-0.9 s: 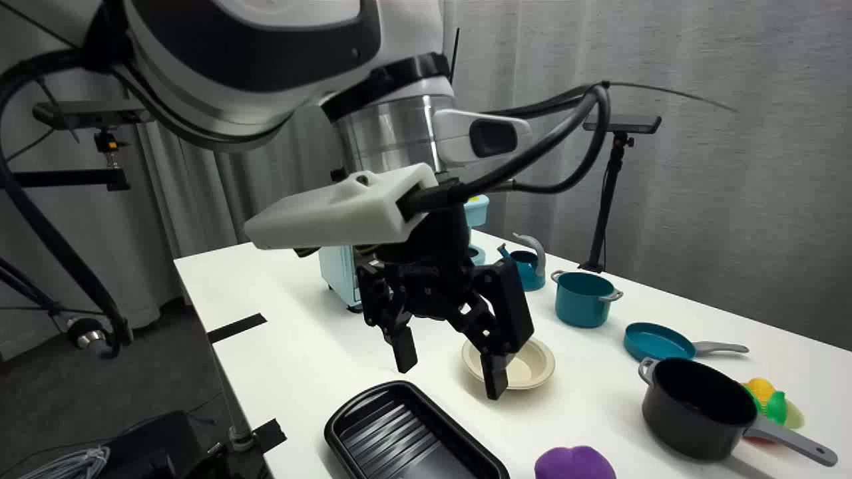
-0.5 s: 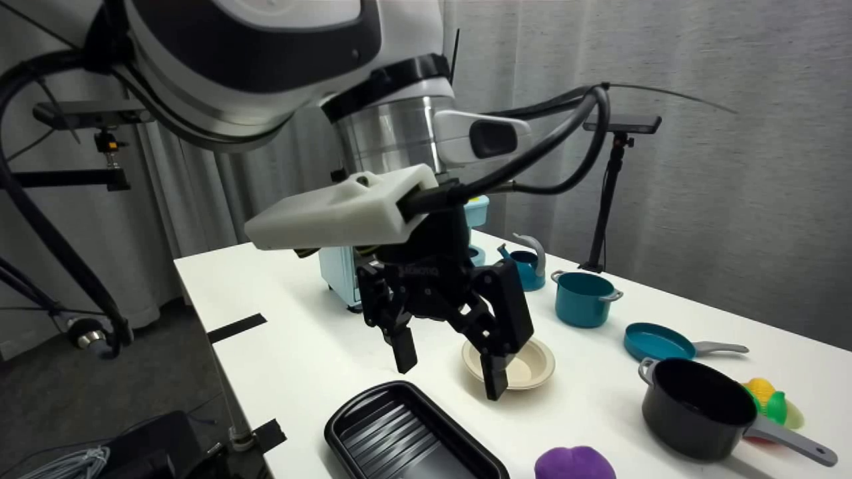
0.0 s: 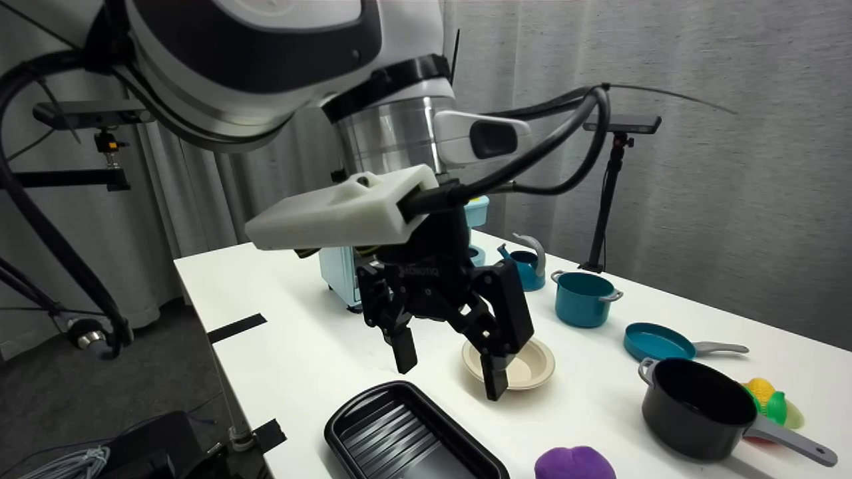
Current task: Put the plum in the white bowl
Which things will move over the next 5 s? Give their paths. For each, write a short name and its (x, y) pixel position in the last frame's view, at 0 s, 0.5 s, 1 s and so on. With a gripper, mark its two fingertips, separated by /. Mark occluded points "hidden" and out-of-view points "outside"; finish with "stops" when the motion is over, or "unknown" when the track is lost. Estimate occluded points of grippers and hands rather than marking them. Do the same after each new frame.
purple plush plum: (575, 472) (575, 472) (575, 472) (575, 472) (575, 472) (578, 476) (574, 477) (592, 465) (618, 384) (606, 279) (578, 256)
gripper: (496, 392)/(413, 370) (523, 374)/(439, 353) (553, 359)/(476, 335) (578, 374)/(509, 348) (592, 415)/(529, 386) (602, 465)/(537, 432) outside/(546, 469) outside (637, 391)/(619, 386) (619, 280)/(604, 276) (587, 256)/(574, 251)

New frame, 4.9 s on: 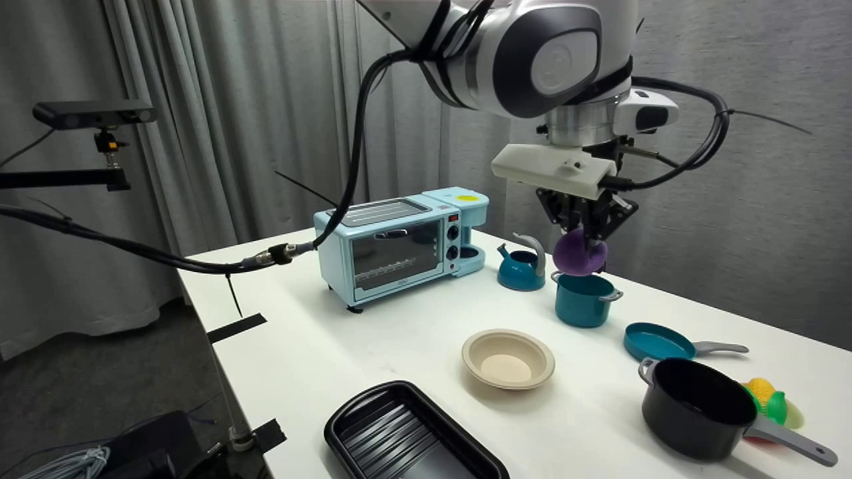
purple plush plum: (580, 253) (565, 275) (522, 285) (478, 293) (489, 301) (503, 324) (505, 339) (503, 347) stops
gripper: (590, 256)/(577, 251) (575, 278)/(562, 272) (555, 301)/(543, 293) (483, 296)/(474, 291) (498, 304)/(489, 299) (512, 323)/(502, 318) (516, 349)/(497, 337) (547, 341)/(504, 318) (582, 327)/(531, 302) stops

